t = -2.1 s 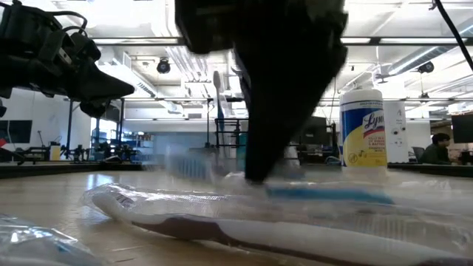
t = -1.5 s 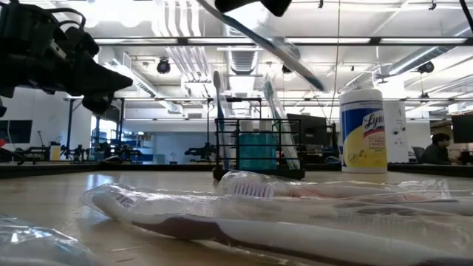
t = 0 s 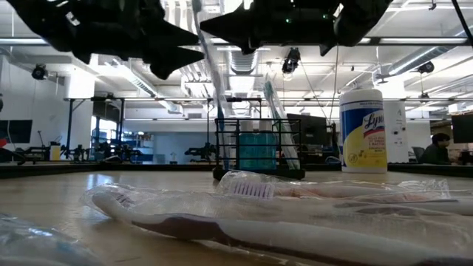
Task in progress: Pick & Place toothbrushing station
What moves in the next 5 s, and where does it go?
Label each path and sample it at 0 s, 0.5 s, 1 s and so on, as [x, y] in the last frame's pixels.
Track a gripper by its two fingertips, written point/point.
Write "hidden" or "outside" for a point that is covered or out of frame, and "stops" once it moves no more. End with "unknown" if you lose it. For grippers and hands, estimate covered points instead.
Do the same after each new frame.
wrapped blue toothbrush: [210, 56] [213, 38] [208, 34] [208, 34] [208, 34] [208, 34] [208, 34] [200, 34] [205, 55] [222, 88] [230, 105]
robot's left gripper: [201, 52]/[196, 38] [200, 45]/[193, 29] [198, 32]/[191, 13] [198, 21]/[191, 3] [196, 12]/[192, 5] [194, 4]/outside [199, 7]/[198, 6] [191, 9]/[191, 8] [196, 32]/[196, 32] [215, 49]/[215, 49] [227, 75]/[227, 75]
robot's right gripper: [201, 23]/[201, 23] [203, 20]/[203, 20] [203, 11]/[203, 11] [202, 12]/[202, 12] [203, 10]/[203, 10] [203, 11]/[203, 11] [203, 9]/[203, 9] [214, 5]/[214, 6] [264, 12]/[264, 12] [319, 30]/[319, 30] [340, 32]/[340, 32]

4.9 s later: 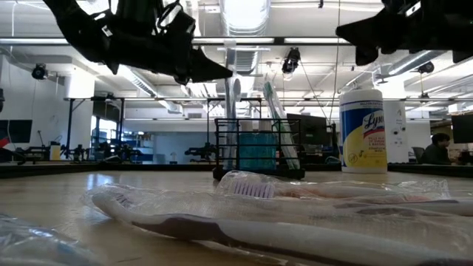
wrapped blue toothbrush: [231, 102] [226, 116] [226, 120] stops
robot's left gripper: [226, 71]/[227, 71] [221, 85]/[221, 85] [221, 94]/[221, 94] [221, 104]/[222, 104] [219, 100]/[223, 96] [198, 69]/[200, 63] [145, 69]/[144, 67] [131, 67]/[131, 67] [127, 84]/[126, 84] stops
robot's right gripper: [335, 31]/[335, 31] [347, 42]/[347, 42] [347, 39]/[347, 39] [345, 43]/[345, 43] [346, 43]/[346, 43] [346, 44]/[346, 44] [346, 44]/[346, 44] [346, 44]/[346, 44] [346, 46]/[346, 46] [337, 64]/[337, 64] [338, 66]/[338, 66]

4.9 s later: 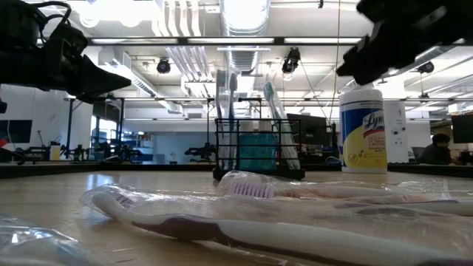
wrapped purple-bristled toothbrush: [355, 199] [355, 199] [355, 199] [355, 199] [357, 200] [346, 185] [317, 49] [296, 26] [285, 36] [266, 65] [238, 49]
robot's left gripper: [126, 87]/[126, 87] [126, 86]/[126, 86] [125, 86]/[125, 86] [125, 86]/[125, 85] [125, 86]/[125, 85] [125, 86]/[125, 86] [125, 86]/[125, 85] [123, 81]/[122, 81] [121, 61]/[121, 61] [137, 65]/[137, 65] [169, 47]/[162, 35]
robot's right gripper: [338, 73]/[338, 73] [343, 65]/[343, 66] [367, 106]/[352, 117] [426, 170]/[377, 180] [433, 241]/[385, 231] [386, 217]/[384, 217] [282, 8]/[282, 9] [282, 3]/[282, 4] [286, 29]/[286, 29] [262, 61]/[261, 61] [235, 46]/[235, 46]

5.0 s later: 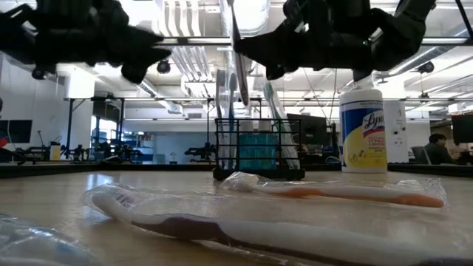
wrapped purple-bristled toothbrush: [238, 49] [228, 44] [228, 46] [228, 46] [226, 44] [219, 40] [225, 64] [229, 88] [232, 112] stops
robot's left gripper: [169, 47]/[162, 35] [207, 38]/[200, 21] [234, 40]/[227, 22] [231, 28]/[227, 21] [230, 27]/[229, 26] [220, 22]/[220, 21] [229, 32]/[229, 31] [235, 65]/[235, 65] [243, 95]/[243, 95] [243, 98]/[243, 99] [236, 73]/[236, 72]
robot's right gripper: [235, 46]/[235, 46] [225, 45]/[225, 46] [225, 49]/[225, 49] [226, 49]/[226, 49] [226, 49]/[226, 49] [252, 44]/[253, 50] [295, 55]/[294, 56] [296, 57]/[296, 57] stops

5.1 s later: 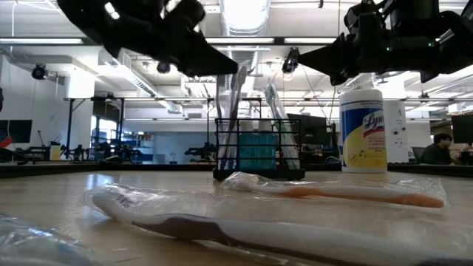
wrapped purple and white toothbrush: [277, 229] [277, 229] [277, 229] [277, 229] [277, 229] [277, 229] [277, 229] [277, 229] [285, 228] [297, 228] hidden
robot's left gripper: [231, 65]/[231, 62] [167, 20]/[161, 14] [130, 46]/[130, 46] [124, 74]/[123, 74] [120, 86]/[120, 86] [120, 86]/[120, 86] [121, 80]/[121, 80] [120, 85]/[120, 84] stops
robot's right gripper: [296, 59]/[296, 59] [296, 59]/[296, 59] [296, 60]/[296, 60] [296, 60]/[296, 60] [296, 61]/[296, 61] [289, 67]/[289, 67] [265, 40]/[265, 41] [177, 86]/[199, 107] [167, 219]/[204, 211] [208, 238]/[216, 231] [182, 79]/[182, 79]

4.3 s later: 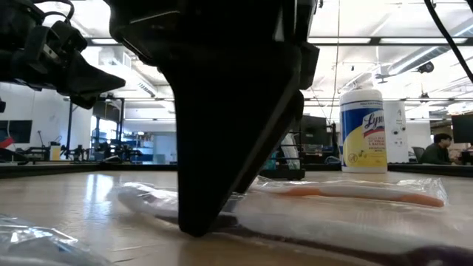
wrapped purple and white toothbrush: [297, 228] hidden hidden hidden hidden [388, 23] [381, 18] [375, 12] [344, 9] [298, 7] [266, 6]
robot's left gripper: [120, 87]/[119, 87] [120, 87]/[119, 87] [120, 87]/[119, 87] [120, 87]/[119, 86] [123, 70]/[122, 69] [118, 69]/[117, 68] [118, 68]/[118, 68] [123, 57]/[123, 57] [165, 2]/[165, 1] outside outside
robot's right gripper: [197, 243]/[219, 228] [198, 183]/[199, 182] outside outside outside [385, 10]/[384, 10] [388, 8]/[388, 8] [385, 2]/[385, 3] outside outside outside

